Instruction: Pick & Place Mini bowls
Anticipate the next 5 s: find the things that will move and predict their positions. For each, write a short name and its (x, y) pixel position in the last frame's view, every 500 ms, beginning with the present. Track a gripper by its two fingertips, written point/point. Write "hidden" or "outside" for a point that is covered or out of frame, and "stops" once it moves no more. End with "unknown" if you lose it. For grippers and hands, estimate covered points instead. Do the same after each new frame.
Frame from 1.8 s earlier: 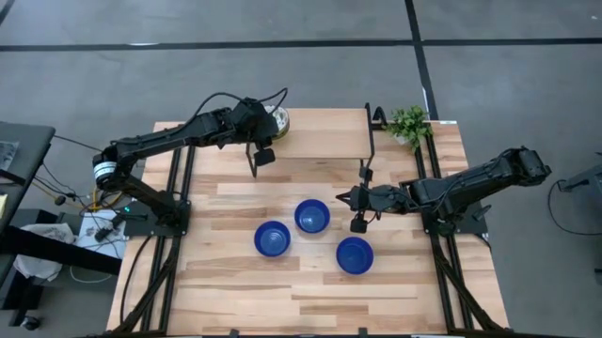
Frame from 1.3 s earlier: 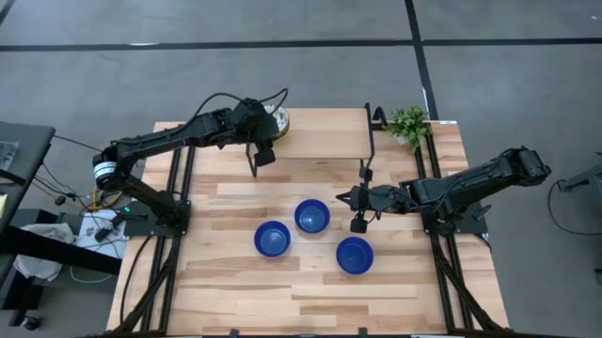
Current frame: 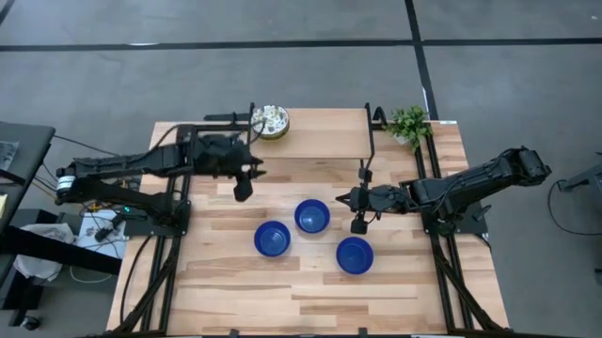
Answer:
robot's left gripper: (264, 163)/(265, 171) (273, 200)/(273, 206) (274, 224)/(273, 230) (274, 231)/(273, 237) stops
robot's right gripper: (336, 199)/(336, 199) (336, 201)/(336, 201) (340, 217)/(340, 217) (343, 223)/(343, 222) (345, 216)/(345, 213) (326, 204)/(326, 200) (324, 201)/(324, 197) (320, 198)/(320, 195) (318, 199)/(319, 196) (317, 204)/(318, 201) (322, 205)/(322, 202)

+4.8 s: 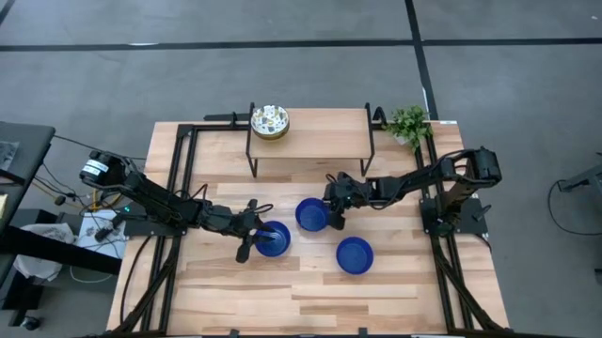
blue mini bowl: (313, 215) (315, 221) (316, 223) (318, 224) (321, 226) (322, 221) (322, 207) (323, 171) (327, 140) (331, 136) (335, 133)
robot's right gripper: (322, 204)/(322, 201) (321, 210)/(322, 207) (323, 213)/(323, 210) (323, 213)/(324, 210) (324, 212)/(324, 211) (320, 208)/(320, 208) (322, 190)/(322, 190) (328, 155)/(328, 155) (336, 129)/(336, 129) (348, 117)/(348, 117) (351, 117)/(351, 117)

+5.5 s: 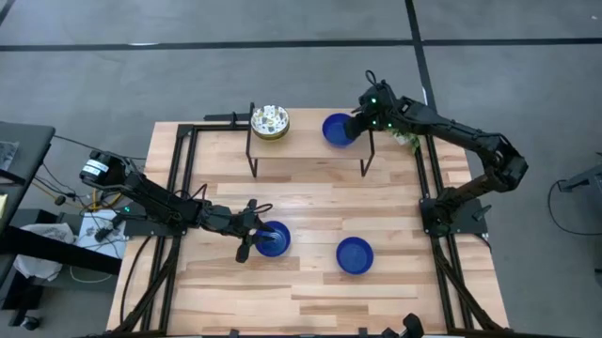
robot's right gripper: (353, 121)/(353, 121) (352, 122)/(352, 121) (350, 123)/(353, 121) (349, 120)/(352, 118) (350, 121)/(354, 120) (357, 116)/(360, 114) (363, 147)/(364, 143) (358, 187)/(359, 183) (350, 214)/(350, 210) (346, 225)/(347, 221) (346, 226)/(346, 222)

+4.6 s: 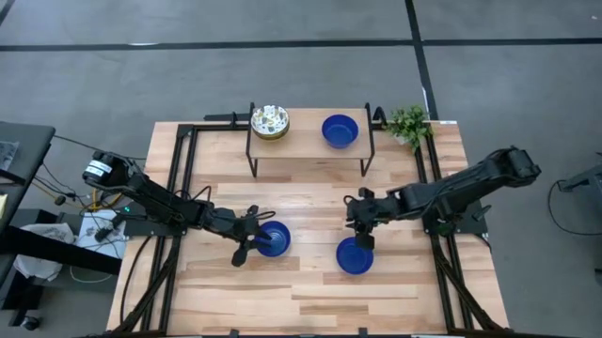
robot's right gripper: (346, 226)/(347, 222) (346, 227)/(346, 223) (350, 243)/(349, 239) (352, 244)/(351, 240) (352, 244)/(352, 239) (352, 244)/(352, 240) (348, 244)/(347, 240) (349, 236)/(349, 232) stops

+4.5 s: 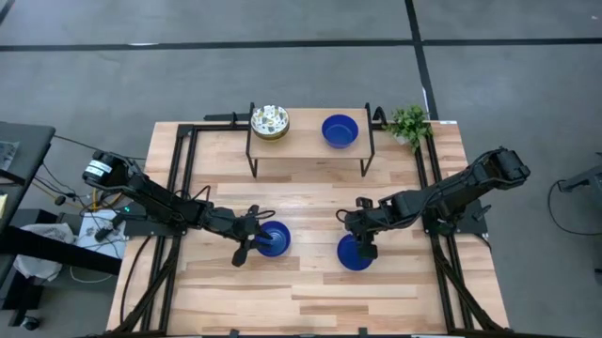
blue mini bowl: (356, 252) (356, 252) (356, 252) (356, 252) (356, 252) (356, 252) (356, 252) (356, 253) (354, 251) (344, 235) (334, 206)
robot's right gripper: (351, 236)/(351, 232) (350, 237)/(350, 232) (348, 240)/(348, 229) (351, 242)/(350, 231) (351, 242)/(350, 233) (351, 241)/(350, 233) (351, 241)/(351, 234) (351, 239)/(351, 235) (351, 236)/(351, 236) (342, 218)/(342, 218) (334, 190)/(334, 190)

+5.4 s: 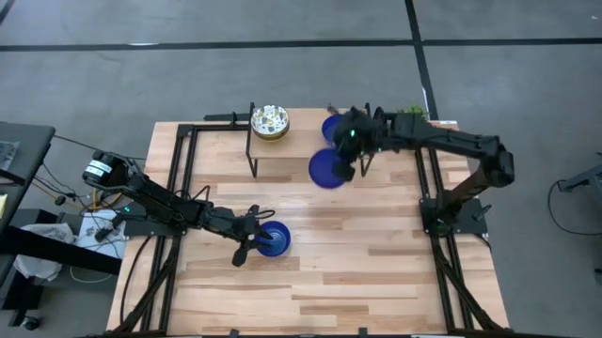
blue mini bowl: (328, 168) (334, 131) (342, 117) (344, 120) (342, 124) stops
robot's right gripper: (334, 153)/(334, 153) (344, 120)/(344, 120) (354, 109)/(354, 109) (354, 117)/(354, 117) (353, 117)/(354, 117) (348, 117)/(352, 115) (349, 116)/(353, 114) (369, 90)/(372, 88) (376, 87)/(376, 87) (372, 91)/(372, 91) (371, 91)/(371, 91)

